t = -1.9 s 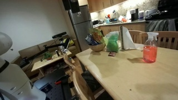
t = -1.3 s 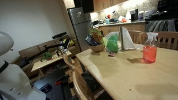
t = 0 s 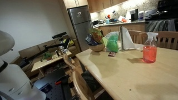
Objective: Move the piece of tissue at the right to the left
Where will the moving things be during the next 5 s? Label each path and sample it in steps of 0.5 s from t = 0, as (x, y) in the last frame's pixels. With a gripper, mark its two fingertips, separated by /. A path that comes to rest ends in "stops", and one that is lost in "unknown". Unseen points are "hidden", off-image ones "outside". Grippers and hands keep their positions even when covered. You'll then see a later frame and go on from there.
gripper: outside outside (148, 9)/(119, 11) (159, 30)/(130, 25) outside/(146, 32) outside/(175, 30) outside outside outside outside outside

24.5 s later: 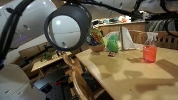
white paper tissue: hidden hidden hidden hidden hidden (170, 48) (170, 63) (170, 69) (169, 70) (166, 71) (167, 72)
gripper: outside outside outside outside outside (168, 41)/(168, 41) (165, 52)/(165, 52) (164, 59)/(164, 59) (164, 59)/(164, 59) (158, 60)/(159, 60) (158, 60)/(159, 60)

